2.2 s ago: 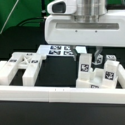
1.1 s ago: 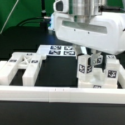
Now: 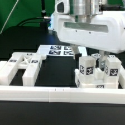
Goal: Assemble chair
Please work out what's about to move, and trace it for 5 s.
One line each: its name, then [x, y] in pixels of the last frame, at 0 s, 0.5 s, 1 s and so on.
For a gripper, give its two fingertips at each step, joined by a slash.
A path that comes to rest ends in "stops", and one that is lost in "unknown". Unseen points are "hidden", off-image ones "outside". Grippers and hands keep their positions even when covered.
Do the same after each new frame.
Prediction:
white chair leg: [87, 70] [87, 70] [87, 70] [87, 70] [87, 70] [89, 70] [92, 69] [95, 70] stops
white chair leg: [113, 71] [113, 71] [113, 71] [113, 71] [112, 71] [116, 72] [120, 73] [121, 72] stops
white chair seat: [97, 80] [97, 80] [97, 80] [97, 80] [97, 80] [100, 81] [104, 82] [106, 81] stops
gripper: [79, 61]/[99, 66] [77, 62]/[102, 64] [74, 63]/[100, 63] [74, 64]/[98, 62] [81, 64]/[92, 63] [81, 63]/[93, 64] [90, 62]/[99, 64] [95, 62]/[101, 65] [95, 62]/[103, 67] [87, 61]/[107, 67] [86, 61]/[111, 64]

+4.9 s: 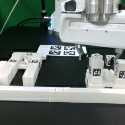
gripper: [86, 61]/[111, 65] [83, 62]/[109, 63] [86, 63]/[103, 63] [89, 63]/[101, 64] [93, 60]/[103, 63] [94, 61]/[101, 64] [97, 61]/[100, 65] [93, 58]/[108, 65] [91, 59]/[113, 64] [87, 60]/[113, 63] [84, 62]/[110, 63]

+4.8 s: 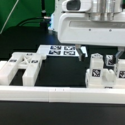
white chair leg: [96, 71] [96, 71] [94, 71] [94, 71] [94, 71] [95, 71] [95, 71] [95, 71] [96, 71] [95, 71] [94, 71]
gripper: [86, 61]/[112, 63] [83, 62]/[107, 63] [89, 62]/[101, 63] [89, 62]/[100, 64] [91, 61]/[97, 64] [93, 60]/[100, 65] [88, 59]/[105, 65] [88, 60]/[111, 64] [84, 62]/[110, 64] [85, 63]/[102, 63] [88, 63]/[99, 64]

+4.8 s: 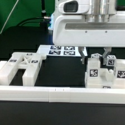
white chair leg: [94, 71] [95, 71] [95, 70] [95, 70] [94, 71] [94, 71] [94, 71] [94, 71] [93, 71] [92, 71] [90, 71]
white chair leg: [121, 72] [121, 72] [121, 71] [121, 71] [120, 71] [120, 71] [120, 71] [120, 71] [119, 72] [118, 73] [117, 73]
white chair seat: [105, 81] [106, 81] [106, 80] [105, 80] [105, 80] [105, 80] [105, 80] [105, 80] [104, 80] [103, 81] [102, 81]
gripper: [88, 63]/[99, 63] [90, 62]/[101, 64] [93, 61]/[101, 64] [94, 60]/[100, 63] [89, 59]/[105, 65] [85, 60]/[107, 65] [82, 61]/[107, 64] [80, 62]/[106, 63] [81, 63]/[104, 62] [87, 63]/[98, 63] [87, 62]/[98, 63]

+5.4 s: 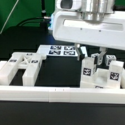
white chair leg: [88, 70] [86, 69] [86, 69] [86, 69] [86, 70] stops
white chair leg: [115, 74] [112, 74] [112, 74] [112, 74] [113, 74] stops
gripper: [84, 61]/[95, 63] [81, 60]/[92, 63] [70, 50]/[92, 53] [69, 51]/[91, 54] [65, 54]/[87, 57] [65, 56]/[87, 58] [74, 52]/[97, 54] [72, 53]/[95, 55] [74, 53]/[97, 56] [78, 56]/[101, 58] [76, 65]/[99, 67]

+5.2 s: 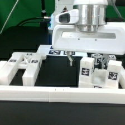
white chair leg: [87, 70] [87, 70] [86, 71] [87, 71] [84, 64] [75, 56] [72, 58] [67, 62] [62, 64] [58, 64] [54, 64]
white chair leg: [113, 74] [113, 74] [113, 73] [114, 72] [110, 64] [103, 54] [100, 56] [96, 59] [90, 63] [84, 64] [79, 65]
white chair seat: [99, 81] [99, 81] [99, 81] [99, 81] [95, 75] [88, 66] [86, 64] [81, 64] [78, 63] [74, 60] [70, 57]
gripper: [76, 66]/[99, 68] [74, 71]/[96, 74] [75, 77]/[96, 79] [81, 77]/[90, 79] [78, 74]/[88, 76] [69, 60]/[80, 60] [66, 58]/[76, 59] [63, 55]/[73, 57] [60, 52]/[70, 55] [57, 52]/[66, 55] [57, 42]/[66, 46]

